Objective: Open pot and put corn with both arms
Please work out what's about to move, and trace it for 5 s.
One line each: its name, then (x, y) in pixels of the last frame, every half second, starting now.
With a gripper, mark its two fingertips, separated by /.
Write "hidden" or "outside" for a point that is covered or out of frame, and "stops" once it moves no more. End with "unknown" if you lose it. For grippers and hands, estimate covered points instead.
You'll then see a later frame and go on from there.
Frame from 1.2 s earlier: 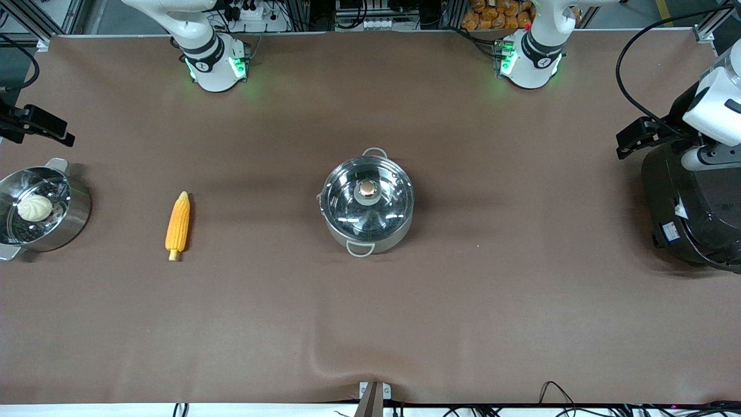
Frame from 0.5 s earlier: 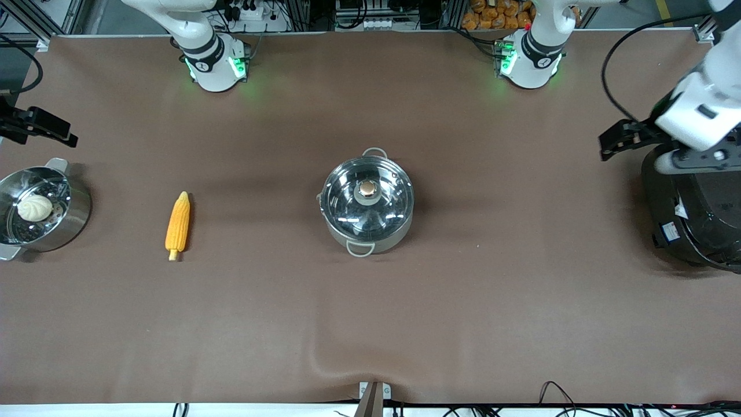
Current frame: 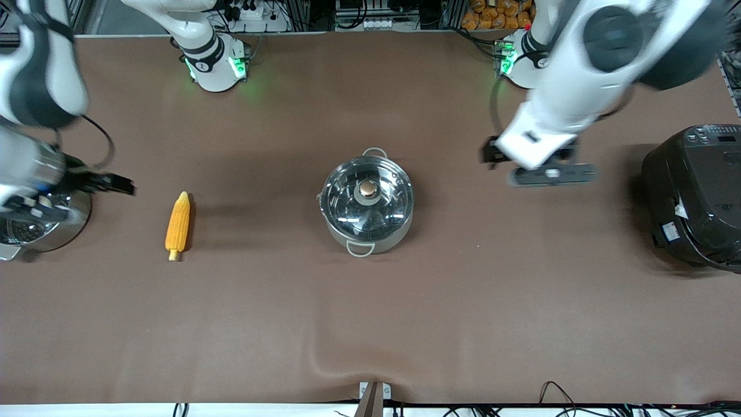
yellow corn cob: (178, 225) (178, 225) (178, 225) (178, 224) (180, 217) (182, 205) (208, 202) (230, 198) (245, 196) (295, 190) (352, 194)
glass pot lid with knob: (367, 196) (367, 196) (367, 196) (367, 196) (367, 196) (367, 196) (367, 196) (368, 196) (388, 195) (455, 199) (525, 215)
robot's left gripper: (494, 166)/(538, 164) (399, 189)/(436, 179) (365, 197)/(399, 187) (352, 193)/(385, 183) (353, 195)/(383, 186) (354, 193)/(378, 186) (356, 192)/(376, 187) (357, 193)/(375, 188) (376, 190)/(395, 184) (450, 189)/(472, 184) (532, 217)/(552, 215)
robot's right gripper: (93, 188)/(130, 190) (143, 222)/(175, 223) (158, 232)/(188, 233) (161, 232)/(184, 232) (171, 226)/(185, 225) (177, 215)/(190, 213) (201, 211)/(215, 210) (224, 208)/(238, 208) (234, 206)/(247, 207) (302, 188)/(316, 187) (348, 204)/(361, 201)

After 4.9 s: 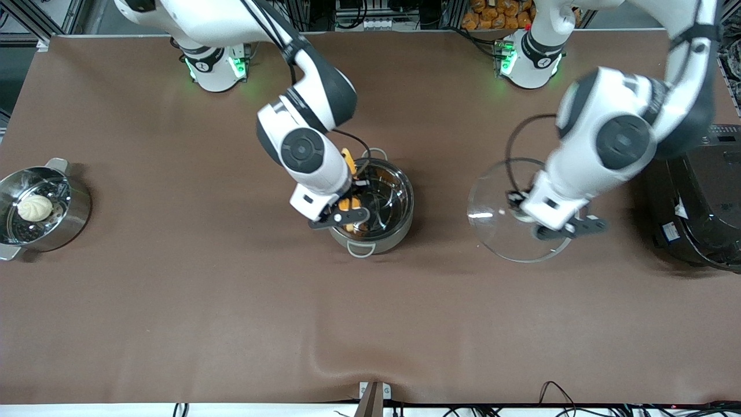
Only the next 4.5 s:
yellow corn cob: (348, 191) (362, 200) (369, 201) stops
glass pot lid with knob: (522, 210) (533, 229) stops
robot's left gripper: (518, 208)/(539, 205) (530, 226)/(548, 224) (533, 221)/(550, 220) (534, 219)/(551, 218) (540, 232)/(572, 228) (599, 202)/(644, 195) (608, 183)/(657, 176) (599, 174)/(648, 169) (603, 165)/(652, 159) (604, 165)/(652, 159)
robot's right gripper: (342, 198)/(356, 196) (353, 206)/(365, 203) (356, 207)/(378, 201) (351, 207)/(384, 201) (293, 218)/(329, 212) (185, 221)/(221, 215) (130, 200)/(166, 198) (82, 177)/(124, 173) (30, 151)/(77, 145) (28, 146)/(75, 145)

